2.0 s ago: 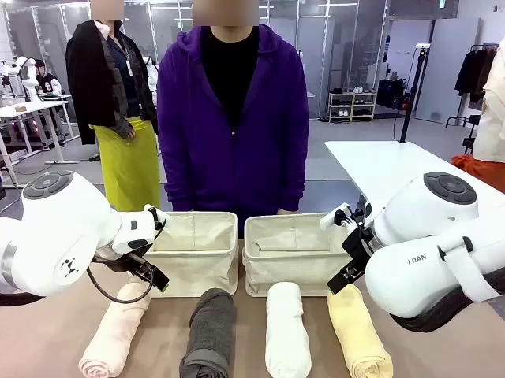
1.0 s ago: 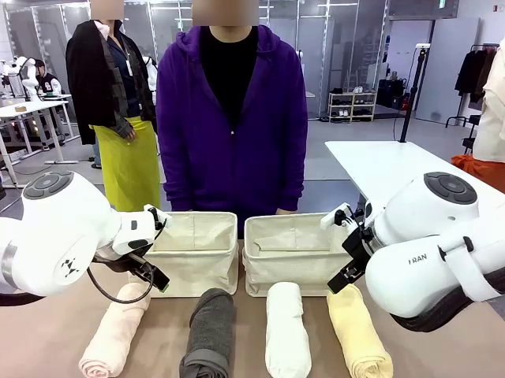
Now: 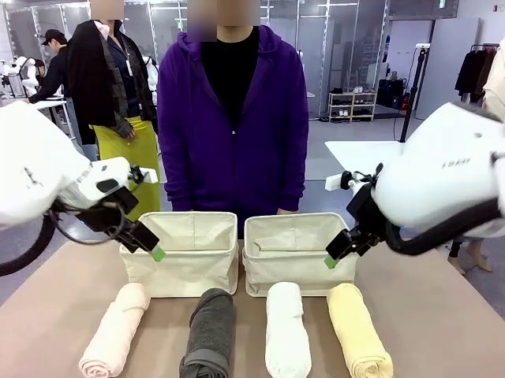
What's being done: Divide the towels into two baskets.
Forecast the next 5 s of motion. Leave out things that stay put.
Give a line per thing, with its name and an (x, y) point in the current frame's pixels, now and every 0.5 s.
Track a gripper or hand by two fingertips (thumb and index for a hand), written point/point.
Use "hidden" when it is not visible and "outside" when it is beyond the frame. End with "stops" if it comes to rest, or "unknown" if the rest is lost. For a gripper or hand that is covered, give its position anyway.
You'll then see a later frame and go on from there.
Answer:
hand on the left: outside outside outside outside outside (215, 228)/(208, 238) (219, 226)/(213, 235) (217, 225)/(211, 235) (208, 224)/(202, 234) (199, 224)/(193, 234) (197, 224)/(191, 234)
hand on the right: (279, 228)/(284, 237) (279, 228)/(284, 237) (279, 228)/(284, 237) (279, 227)/(285, 237) (282, 219)/(289, 229) (294, 180)/(301, 195) (295, 195)/(305, 213) (293, 194)/(302, 213) (286, 195)/(296, 214) (280, 194)/(291, 214) (279, 194)/(290, 214)
robot's left gripper: (161, 258)/(139, 249) (89, 215)/(88, 229) outside outside stops
robot's right gripper: (357, 254)/(329, 264) (396, 237)/(388, 218) outside outside outside outside outside outside outside (445, 270)/(423, 245) (407, 289)/(376, 272)

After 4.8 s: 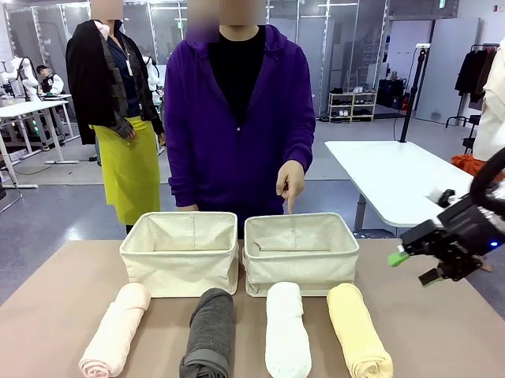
rolled yellow towel: (359, 332) (359, 332) (359, 332) (359, 333) (361, 329) (369, 318) (370, 287) (365, 259) (335, 230) (302, 208) (301, 213)
robot's right gripper: (421, 283)/(392, 263) (393, 300)/(360, 286) (380, 318)/(345, 306) (367, 329)/(339, 321) (353, 333)/(342, 330) (361, 315)/(347, 315) (358, 268)/(349, 275) (358, 270)/(350, 277) (316, 223)/(313, 232) (295, 211)/(299, 219) (294, 218)/(298, 226)

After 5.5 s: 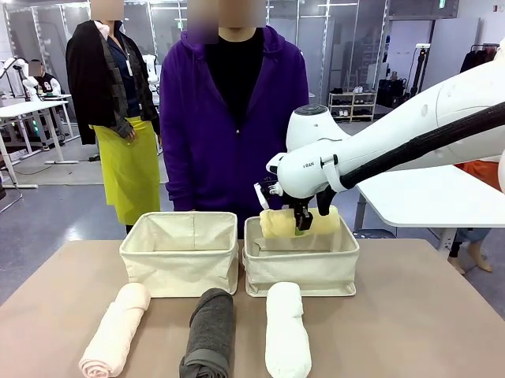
rolled yellow towel: (300, 222) (292, 250) stops
hand on the left: (194, 228)/(188, 238) (194, 228)/(188, 238) (194, 228)/(188, 238) (193, 228)/(187, 237) (194, 228)/(187, 237) (194, 228)/(188, 238) (194, 228)/(188, 238) (195, 227)/(188, 237) (197, 223)/(190, 233) (208, 195)/(207, 203) (197, 201)/(191, 219)
robot's right gripper: (292, 215)/(300, 236) (291, 213)/(298, 235) (291, 213)/(298, 234) (291, 213)/(298, 234) (302, 203)/(307, 226) (367, 213)/(364, 232) (482, 246)/(495, 243) outside outside stops

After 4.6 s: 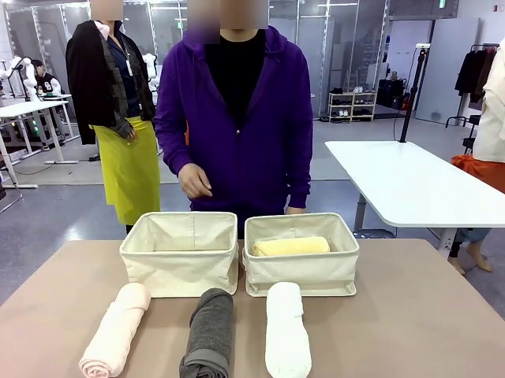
hand on the left: (211, 188)/(211, 196) (193, 205)/(186, 225) (191, 202)/(183, 223) (189, 199)/(181, 220) (183, 200)/(178, 220) (183, 204)/(178, 224) (185, 207)/(180, 227) (189, 206)/(184, 226) (190, 206)/(185, 228) stops
hand on the right: (286, 226)/(293, 236) (294, 223)/(300, 233) (299, 224)/(305, 234) (303, 226)/(309, 235) (274, 226)/(279, 235) (286, 223)/(291, 233) (284, 224)/(290, 235) (286, 224)/(293, 235) stops
robot's left gripper: outside outside outside outside outside (53, 245)/(27, 258) (83, 273)/(54, 277) (105, 298)/(74, 297) (121, 317)/(89, 314) (134, 331)/(103, 331) (129, 336)/(114, 336)

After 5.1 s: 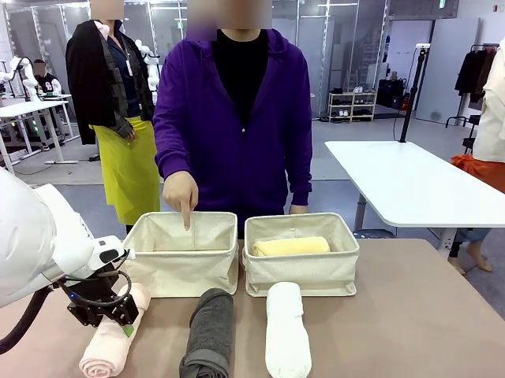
rolled pale pink towel: (115, 332) (113, 328) (111, 324) (117, 306) (135, 267) (153, 227) (165, 223) (182, 226) (189, 229) (189, 238) (189, 248)
robot's left gripper: (128, 336)/(116, 336) (129, 335)/(115, 335) (129, 334)/(116, 332) (118, 329)/(111, 320) (139, 256)/(138, 240) (159, 230)/(160, 216) (162, 232)/(165, 217) (183, 236)/(187, 224) (184, 240)/(192, 219) (187, 240)/(195, 214) (188, 240)/(195, 214)

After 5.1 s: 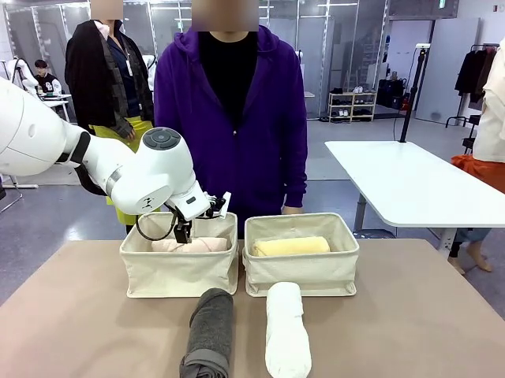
hand on the right: (283, 225)/(290, 235) (283, 225)/(289, 235) (283, 225)/(289, 235) (282, 225)/(289, 235) (283, 225)/(289, 235) (284, 226)/(290, 235) (285, 226)/(291, 235) (290, 218)/(297, 230) (300, 204)/(307, 221) (299, 204)/(307, 223) (296, 201)/(306, 220)
robot's left gripper: (188, 241)/(196, 215) (188, 241)/(195, 215) (181, 243)/(185, 217) (160, 222)/(153, 206) (58, 212)/(64, 215) outside outside outside stops

